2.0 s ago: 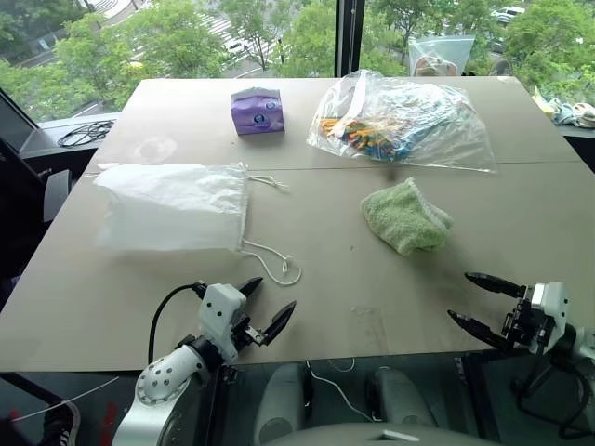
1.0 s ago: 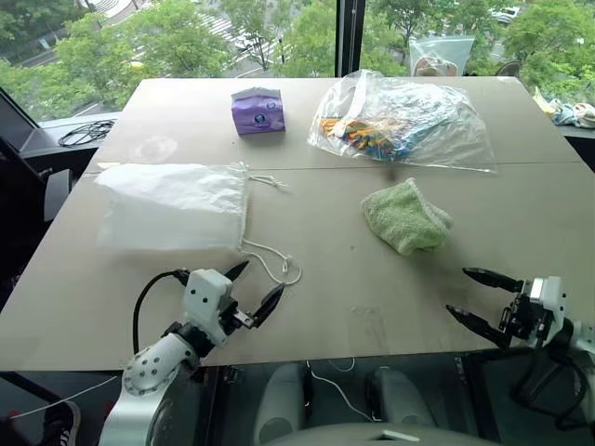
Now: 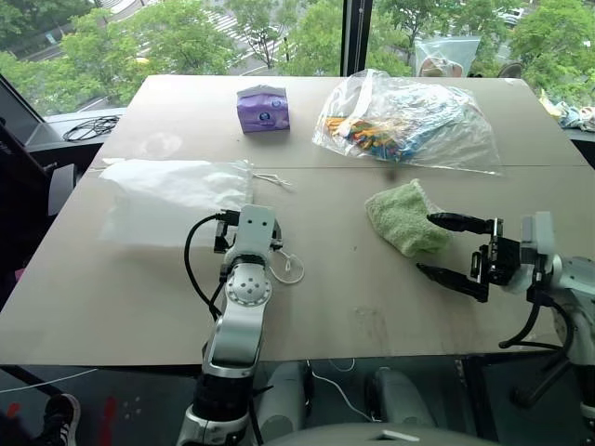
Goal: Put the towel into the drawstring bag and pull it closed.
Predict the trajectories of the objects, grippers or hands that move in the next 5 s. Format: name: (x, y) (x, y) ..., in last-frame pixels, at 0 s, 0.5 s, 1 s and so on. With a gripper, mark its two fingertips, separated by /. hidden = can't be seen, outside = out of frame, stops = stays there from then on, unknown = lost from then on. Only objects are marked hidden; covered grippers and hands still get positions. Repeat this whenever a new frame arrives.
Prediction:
white drawstring bag: (178, 203) (174, 203) (169, 202) (165, 202) (164, 201) (165, 201) (155, 198) (151, 197) (210, 177) (236, 169) (264, 161)
left gripper: (238, 210)/(275, 220) (223, 208)/(252, 219) (217, 203)/(230, 213) (210, 198)/(208, 206) (202, 206)/(203, 212) (202, 214)/(204, 218) (176, 216)/(178, 220) (178, 222)/(182, 225) (249, 199)/(254, 200) (259, 182)/(264, 184) (271, 162)/(276, 165)
right gripper: (427, 216)/(416, 265) (421, 219)/(410, 266) (419, 219)/(407, 265) (416, 218)/(403, 264) (417, 218)/(404, 263) (418, 217)/(404, 263) (419, 218)/(404, 263) (419, 217)/(404, 262) (434, 188)/(409, 224) (428, 213)/(414, 230) (420, 233)/(414, 237)

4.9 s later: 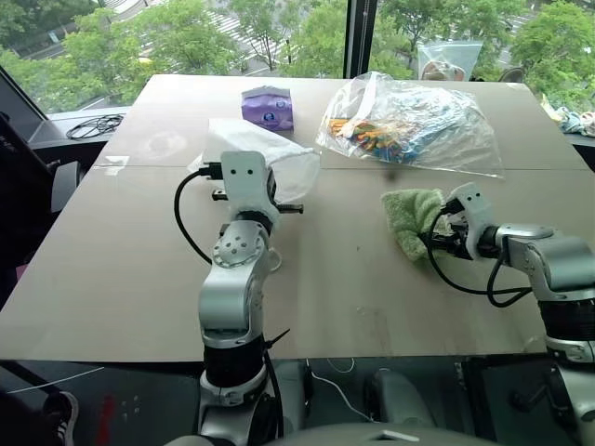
white drawstring bag: (255, 162) (294, 159) (297, 157) (310, 163) (332, 172) (328, 162) (313, 165) (309, 163) (302, 162) (300, 164) (297, 169)
green towel: (416, 222) (391, 229) (369, 217) (352, 200) (345, 186) (334, 162) (314, 169) (310, 171) (306, 174) (304, 177) (296, 181)
left gripper: (266, 164)/(271, 167) (289, 157)/(293, 159) (304, 166)/(308, 168) (324, 181)/(327, 183) (343, 191)/(347, 193) (334, 179)/(337, 181) (300, 158)/(303, 159) (299, 161)/(303, 163) (294, 166)/(297, 168) (293, 170)/(297, 172) (283, 186)/(287, 187)
right gripper: (425, 231)/(418, 236) (401, 236)/(396, 239) (377, 224)/(372, 227) (356, 203)/(351, 206) (356, 190)/(351, 193) (363, 174)/(354, 179) (383, 203)/(361, 212) (369, 185)/(349, 204) (378, 172)/(365, 180) (389, 181)/(373, 197) (377, 166)/(361, 181)

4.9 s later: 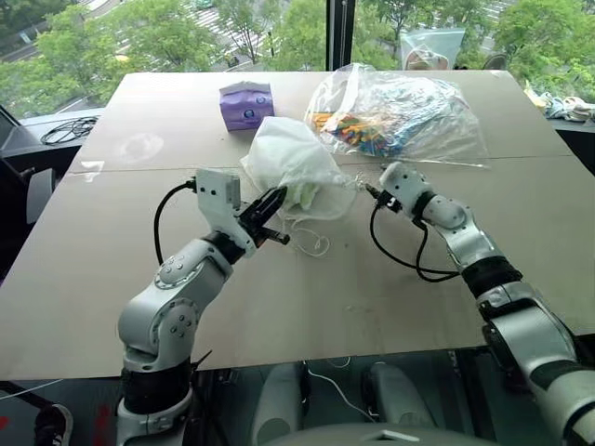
white drawstring bag: (297, 169) (297, 171) (303, 171) (306, 170) (301, 175) (303, 178) (305, 179) (305, 177) (322, 158) (315, 165) (300, 183)
left gripper: (284, 186)/(287, 188) (280, 185)/(284, 187) (297, 180)/(301, 182) (303, 181)/(307, 183) (294, 190)/(314, 197) (276, 227)/(300, 237) (277, 239)/(296, 251) (277, 227)/(286, 234) (204, 190)/(208, 192) (104, 199)/(109, 199) (99, 207)/(105, 207)
right gripper: (382, 166)/(364, 185) (354, 164)/(349, 167) (385, 180)/(381, 187) (387, 184)/(378, 196) (391, 187)/(386, 193) (390, 184)/(387, 187) (390, 181)/(387, 185) (397, 177)/(393, 180) (439, 146)/(434, 149) (503, 140)/(498, 143) (463, 157)/(456, 161)

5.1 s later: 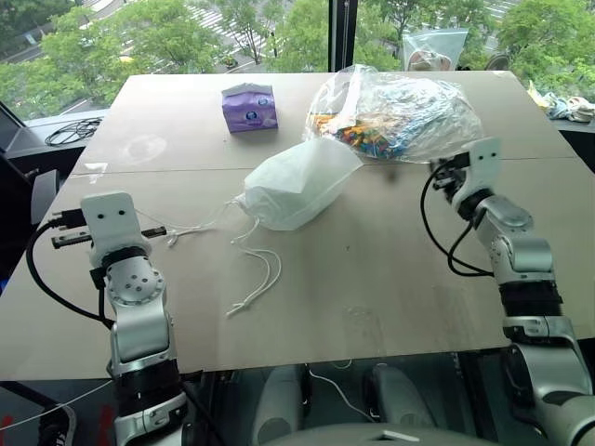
white drawstring bag: (299, 184) (299, 184) (297, 184) (296, 184) (308, 160) (333, 150) (336, 152) (337, 153) (337, 153) (287, 158) (268, 160)
left gripper: (113, 202)/(119, 202) (117, 207)/(123, 207) (119, 217)/(132, 217) (121, 227)/(140, 228) (239, 222)/(254, 225) (333, 216)/(339, 220) (321, 216)/(327, 220) (307, 213)/(311, 216) (269, 193)/(274, 196) (103, 184)/(108, 184) (136, 195)/(143, 195)
right gripper: (437, 160)/(430, 164) (312, 244)/(297, 258) (288, 241)/(271, 253) (263, 238)/(244, 248) (294, 210)/(283, 217) (351, 195)/(345, 200) (348, 208)/(336, 214) (348, 211)/(336, 214) (371, 199)/(364, 202) (466, 174)/(461, 177) (408, 185)/(403, 188)

